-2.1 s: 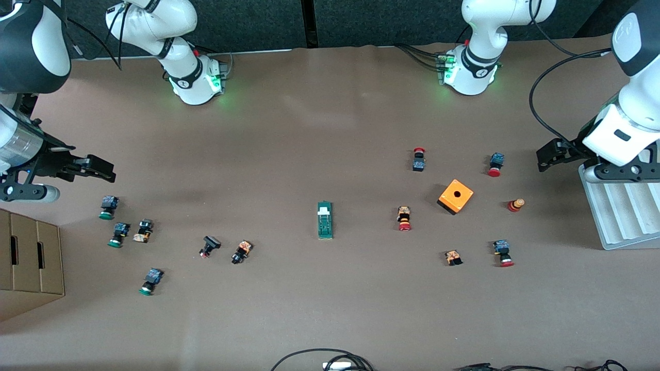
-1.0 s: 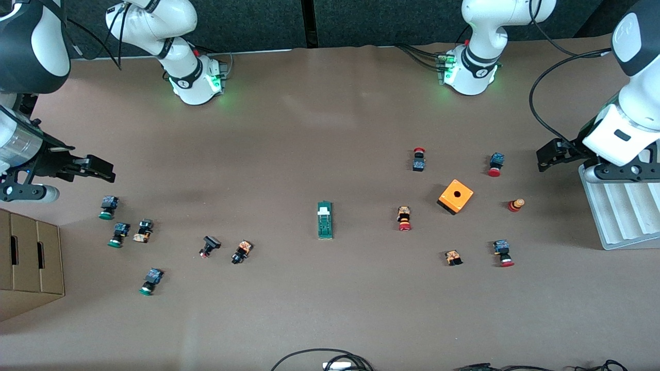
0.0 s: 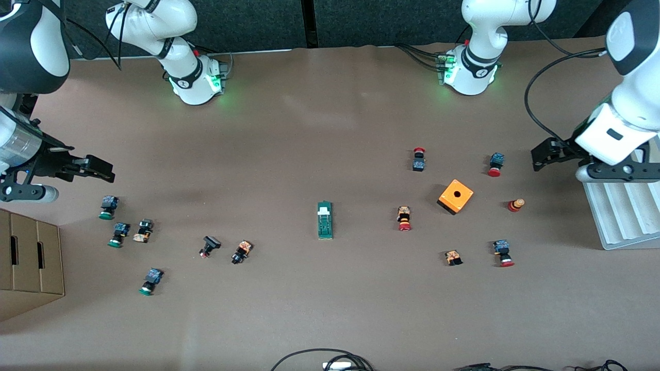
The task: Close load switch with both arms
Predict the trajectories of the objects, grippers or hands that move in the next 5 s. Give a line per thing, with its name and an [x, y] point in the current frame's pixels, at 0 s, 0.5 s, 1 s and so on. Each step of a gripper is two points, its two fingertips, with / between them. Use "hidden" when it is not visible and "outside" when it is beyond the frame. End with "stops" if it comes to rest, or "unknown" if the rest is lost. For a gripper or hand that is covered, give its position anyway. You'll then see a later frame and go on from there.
robot's left gripper: [535, 168]/[577, 168] [495, 165]/[536, 169] [441, 167]/[480, 166] [391, 171]/[429, 167] [345, 182]/[380, 177] [323, 188]/[354, 181] [313, 197]/[342, 192] [308, 201]/[335, 199] [312, 208]/[339, 208] stops
robot's right gripper: [74, 179]/[112, 180] [74, 179]/[111, 180] [73, 179]/[110, 180] [74, 179]/[111, 180] [70, 181]/[108, 182] [69, 184]/[108, 185] [83, 188]/[121, 188] [114, 205]/[150, 204] [158, 212]/[189, 217] [211, 213]/[238, 226] [263, 215]/[283, 236]

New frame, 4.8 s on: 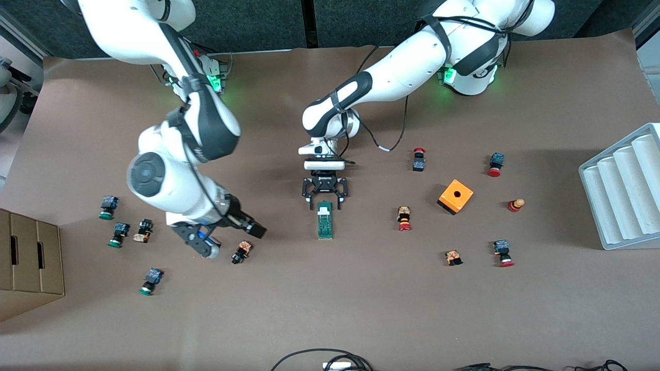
robot's right gripper: [240, 215]/[263, 232] [295, 214]/[309, 239] [315, 217]/[323, 244] [324, 211]/[333, 236] [325, 202]/[334, 225] [321, 202]/[329, 224] [321, 203]/[329, 224] [323, 203]/[330, 221] [324, 208]/[330, 222] [324, 208]/[329, 221] [319, 212]/[324, 226]

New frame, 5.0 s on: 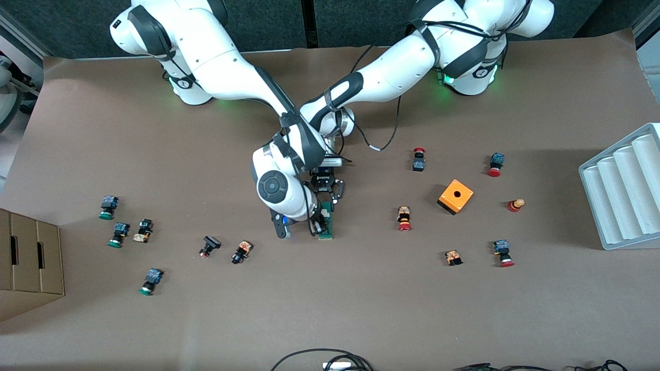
robot's right gripper: [320, 212]/[325, 225] [318, 215]/[322, 226] [319, 215]/[323, 226] [323, 215]/[326, 223] [324, 216]/[327, 224] [323, 218]/[325, 224] [321, 221]/[323, 227] [320, 223]/[322, 229] [323, 226]/[325, 231] [323, 230]/[325, 235] [323, 232]/[325, 238]

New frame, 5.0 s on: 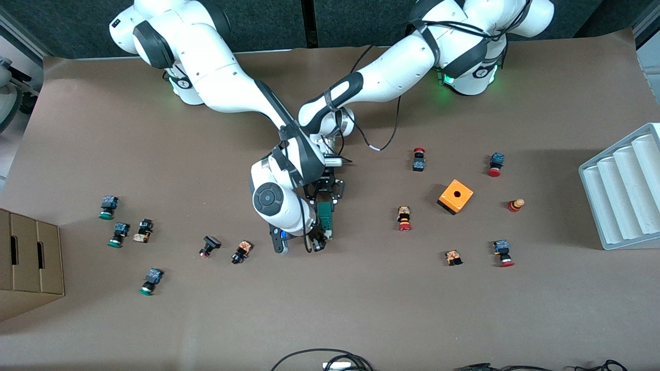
robot's left gripper: [315, 214]/[331, 213] [315, 214]/[331, 213] [315, 214]/[331, 213] [315, 214]/[331, 213] [314, 213]/[332, 213] [312, 212]/[338, 210] [311, 207]/[337, 203] [312, 200]/[338, 196] [319, 186]/[347, 187] [340, 181]/[371, 187] [395, 165]/[434, 170]
robot's right gripper: [323, 232]/[325, 238] [323, 233]/[325, 239] [323, 234]/[325, 240] [318, 227]/[324, 246] [251, 214]/[271, 237] [155, 191]/[184, 204] [73, 170]/[108, 171] [55, 166]/[92, 163] [48, 168]/[87, 165] [48, 173]/[87, 171] [46, 174]/[84, 173]

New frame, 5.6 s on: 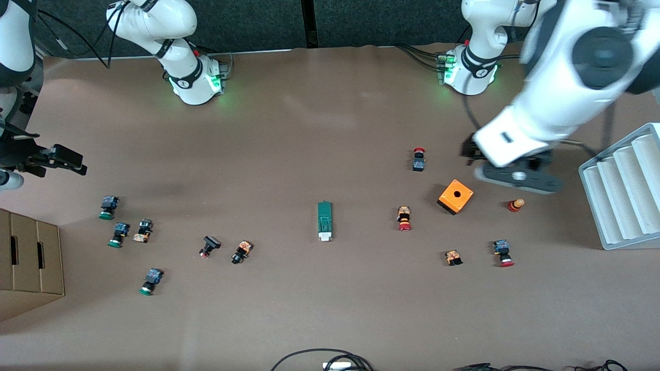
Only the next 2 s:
robot's left gripper: [472, 163]/[514, 172] [531, 167]/[573, 172] [547, 168]/[590, 171] [551, 168]/[593, 170] unknown

